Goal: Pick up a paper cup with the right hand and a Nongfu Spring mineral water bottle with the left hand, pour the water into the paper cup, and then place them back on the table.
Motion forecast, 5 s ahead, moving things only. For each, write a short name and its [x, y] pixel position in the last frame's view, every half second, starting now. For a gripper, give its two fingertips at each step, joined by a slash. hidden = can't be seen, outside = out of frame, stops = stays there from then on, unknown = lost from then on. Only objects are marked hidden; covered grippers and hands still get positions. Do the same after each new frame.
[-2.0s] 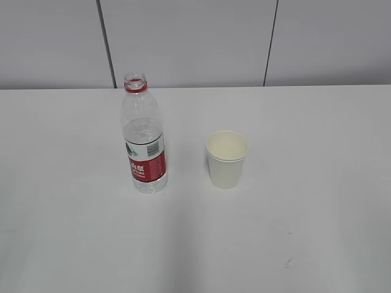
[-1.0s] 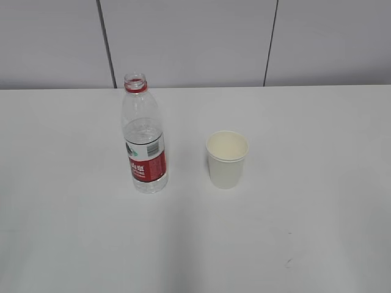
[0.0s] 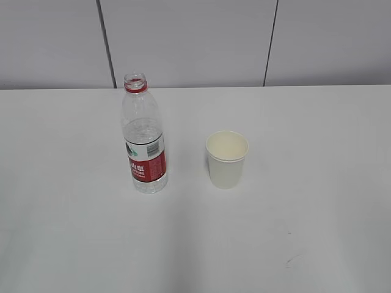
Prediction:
robot's left gripper: outside outside outside outside outside outside outside/[19, 116] [5, 113]/[33, 123] [17, 126]/[45, 136] [30, 127]/[61, 137] [31, 127]/[62, 137]
robot's right gripper: outside outside outside outside outside outside [329, 132]/[365, 117] [291, 150]/[320, 134] [265, 170]/[289, 151] [243, 179]/[264, 158] [226, 179]/[245, 158]

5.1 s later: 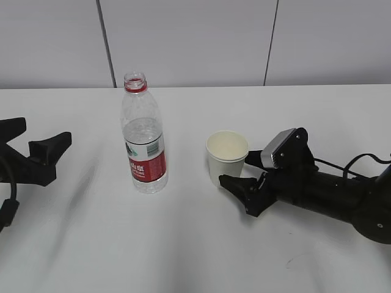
clear water bottle with red label: [144, 138] [144, 138] [144, 138] [144, 138] [144, 138] [144, 138] [144, 138] [142, 137] [136, 132] [127, 111] [127, 97]
white paper cup: [227, 159] [227, 158] [227, 157] [227, 156] [227, 156] [227, 156] [227, 156] [227, 156] [227, 153] [224, 146] [222, 141]
robot's left gripper: [31, 127]/[62, 137] [31, 127]/[62, 137] [43, 129]/[72, 143] [62, 146]/[88, 161] [99, 163]/[122, 178] [129, 152]/[152, 166] [140, 145]/[163, 156] [146, 150]/[163, 158] [138, 151]/[155, 160] [120, 136]/[136, 150] [112, 98]/[127, 115]
robot's right gripper: [224, 178]/[243, 158] [217, 171]/[236, 151] [218, 171]/[234, 154] [218, 171]/[234, 154] [218, 171]/[234, 154] [218, 171]/[234, 154] [218, 170]/[234, 154] [218, 170]/[234, 154] [217, 168]/[233, 152] [216, 160]/[232, 143] [214, 158]/[230, 140]

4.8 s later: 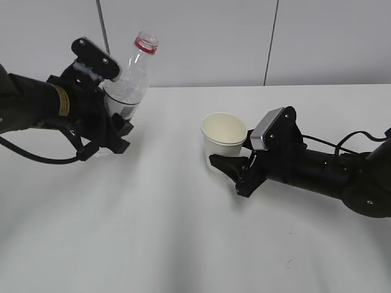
clear water bottle with red label: [121, 99] [135, 95] [134, 96] [128, 96] [124, 93] [121, 91] stops
white paper cup: [223, 142] [219, 139] [213, 144] [208, 146] [206, 146] [203, 147] [199, 151] [197, 155] stops
robot's left gripper: [111, 111]/[127, 126] [124, 97]/[136, 117] [115, 95]/[124, 118] [115, 90]/[121, 114] [110, 83]/[113, 108] [109, 76]/[109, 101] [111, 71]/[109, 96] [113, 68]/[110, 93] stops
robot's right gripper: [215, 158]/[230, 139] [212, 157]/[227, 139] [205, 159]/[218, 139] [203, 163]/[214, 141] [202, 168]/[212, 145] [199, 165]/[208, 142] [198, 168]/[207, 144] [191, 175]/[200, 150] stops

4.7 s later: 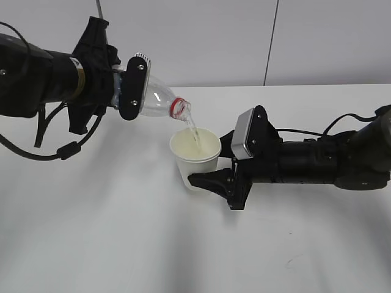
clear water bottle with red label: [120, 89] [120, 89] [120, 89] [122, 89] [132, 91] [143, 92] [144, 93] [128, 101] [135, 109] [139, 122] [139, 127]
white paper cup: [196, 158] [196, 158] [196, 159] [198, 153] [199, 141] [205, 129] [216, 117] [233, 104] [237, 115] [236, 127] [234, 130]
robot's left gripper: [115, 66]/[111, 90] [115, 66]/[110, 90] [115, 65]/[110, 90] [115, 65]/[110, 90] [117, 81]/[121, 105] [140, 101]/[156, 117] [138, 111]/[156, 120] [135, 118]/[152, 126] [142, 123]/[158, 132] [145, 134]/[160, 144] [145, 140]/[160, 150]
robot's right gripper: [192, 176]/[200, 152] [193, 177]/[201, 152] [193, 177]/[201, 152] [193, 176]/[201, 151] [192, 156]/[204, 135] [195, 145]/[208, 126] [205, 129]/[223, 114] [224, 114]/[244, 103] [227, 129]/[247, 118] [225, 138]/[244, 127] [224, 142]/[243, 130]

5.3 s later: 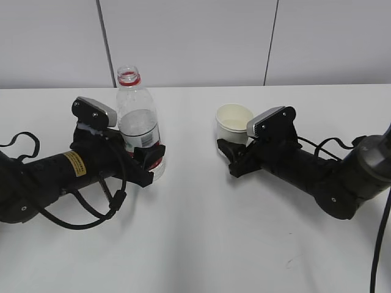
robot's left gripper: [145, 140]/[160, 149] [141, 140]/[161, 152] [132, 148]/[152, 161] [98, 157]/[122, 169] [46, 152]/[74, 158] [12, 142]/[42, 147] [4, 120]/[34, 127] outside/[17, 120] outside/[15, 128] outside outside
robot's right gripper: [223, 142]/[244, 129] [224, 148]/[248, 133] [235, 153]/[261, 140] [249, 155]/[276, 144] [300, 143]/[328, 137] [303, 125]/[330, 119] [319, 113]/[348, 106] [344, 107]/[377, 103] [330, 90]/[361, 87] [337, 110]/[368, 107] [364, 127]/outside

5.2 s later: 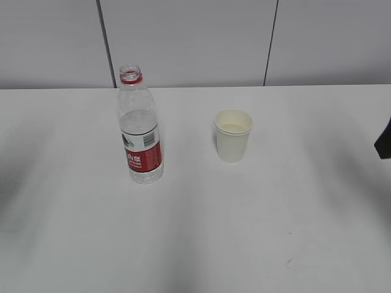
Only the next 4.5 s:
robot's right gripper: [382, 148]/outside outside outside outside outside outside outside outside stops

